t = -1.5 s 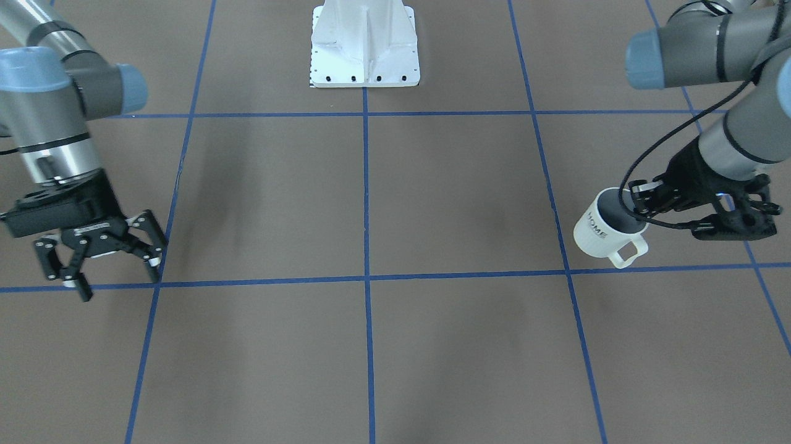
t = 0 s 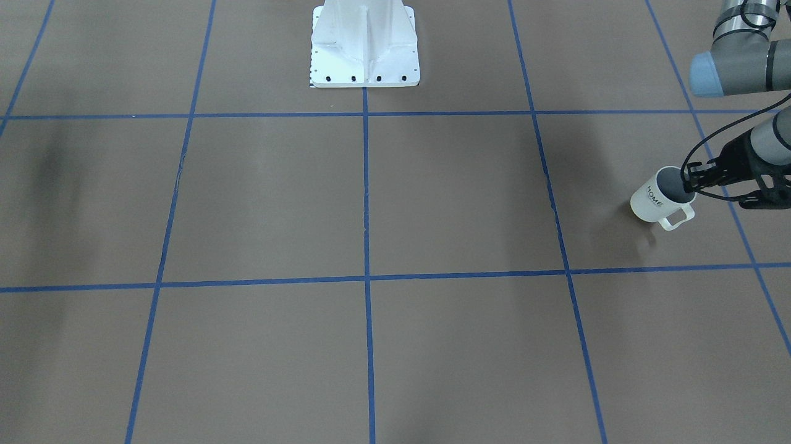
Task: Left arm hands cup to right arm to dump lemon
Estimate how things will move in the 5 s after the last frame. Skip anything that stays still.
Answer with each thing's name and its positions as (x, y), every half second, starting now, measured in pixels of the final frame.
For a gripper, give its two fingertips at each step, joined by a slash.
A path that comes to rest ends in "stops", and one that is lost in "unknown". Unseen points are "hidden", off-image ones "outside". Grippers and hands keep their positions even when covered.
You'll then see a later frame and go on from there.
white mug: (661, 197) (655, 191) (649, 184) stops
robot's left gripper: (688, 191)/(686, 191) (675, 181)/(674, 181) (673, 175)/(671, 175) (688, 171)/(654, 169) (772, 175)/(728, 173) outside/(790, 185) outside outside outside outside outside

